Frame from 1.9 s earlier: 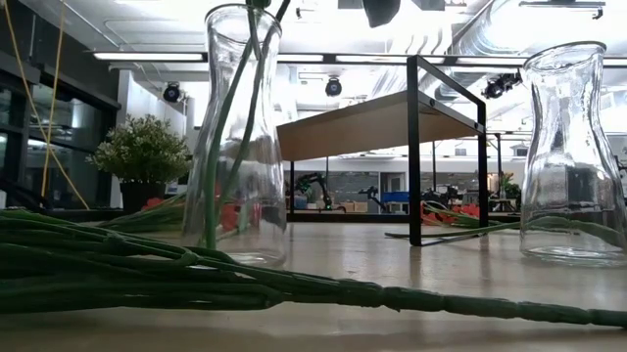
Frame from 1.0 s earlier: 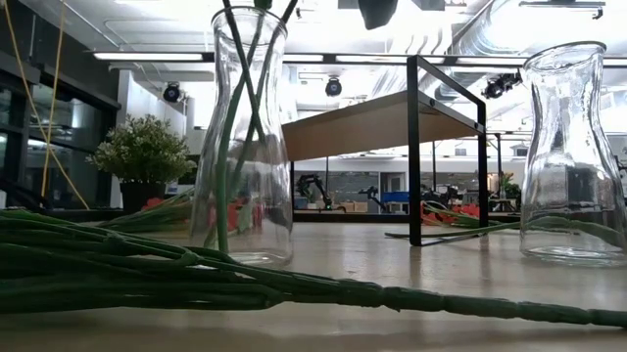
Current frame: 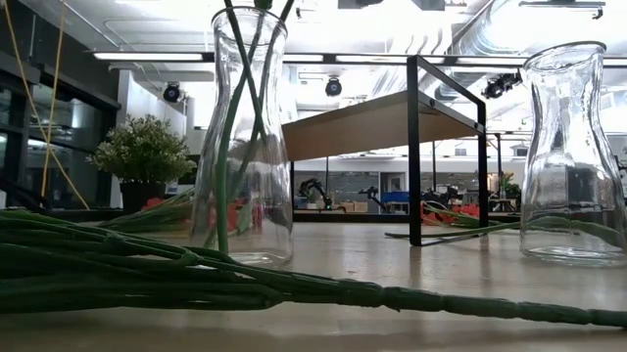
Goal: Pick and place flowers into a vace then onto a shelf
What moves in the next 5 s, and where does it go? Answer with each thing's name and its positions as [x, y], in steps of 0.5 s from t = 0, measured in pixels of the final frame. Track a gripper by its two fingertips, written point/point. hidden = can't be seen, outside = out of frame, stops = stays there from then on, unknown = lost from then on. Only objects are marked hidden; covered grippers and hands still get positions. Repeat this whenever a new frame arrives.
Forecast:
flower with long green stem: [247, 71] [249, 71] [256, 121] stops

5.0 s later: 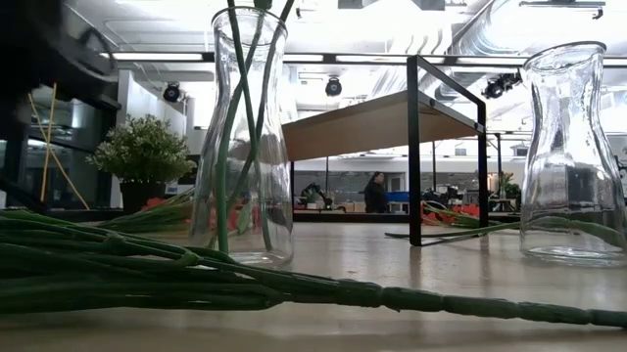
left gripper: outside [51, 164]/[61, 159] [104, 166]/[120, 158] [157, 167]/[178, 157] [199, 168]/[226, 156] [199, 168]/[232, 156] [199, 171]/[236, 160] [203, 184]/[242, 173] [204, 196]/[244, 186] [204, 208]/[245, 199] [202, 219]/[243, 212]

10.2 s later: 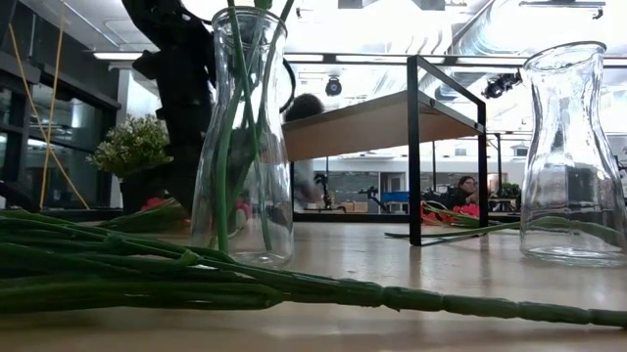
left gripper: [205, 222]/[244, 218] [206, 218]/[245, 214] [214, 211]/[251, 208] [211, 217]/[251, 215] [211, 217]/[250, 215] [210, 217]/[249, 215] [210, 216]/[249, 214] [210, 214]/[247, 212] [209, 213]/[244, 212] [189, 230]/[211, 225] [188, 211]/[198, 208]

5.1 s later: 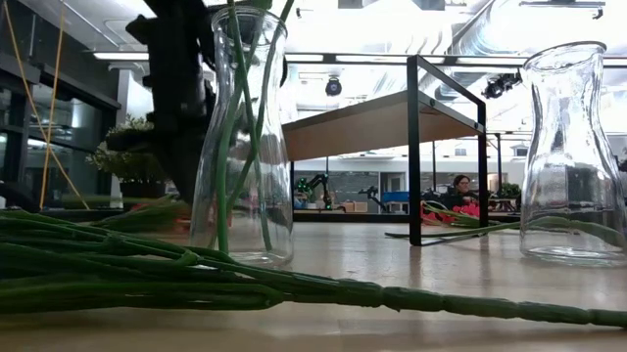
flower with leafy green stem: [165, 206] [151, 186] [149, 166] [152, 116] [166, 68] hidden hidden hidden hidden hidden hidden
left gripper: [189, 205]/[197, 203] [165, 188]/[173, 186] [97, 145]/[106, 143] [52, 64]/[62, 62] [92, 22]/[100, 20] outside outside outside outside outside outside

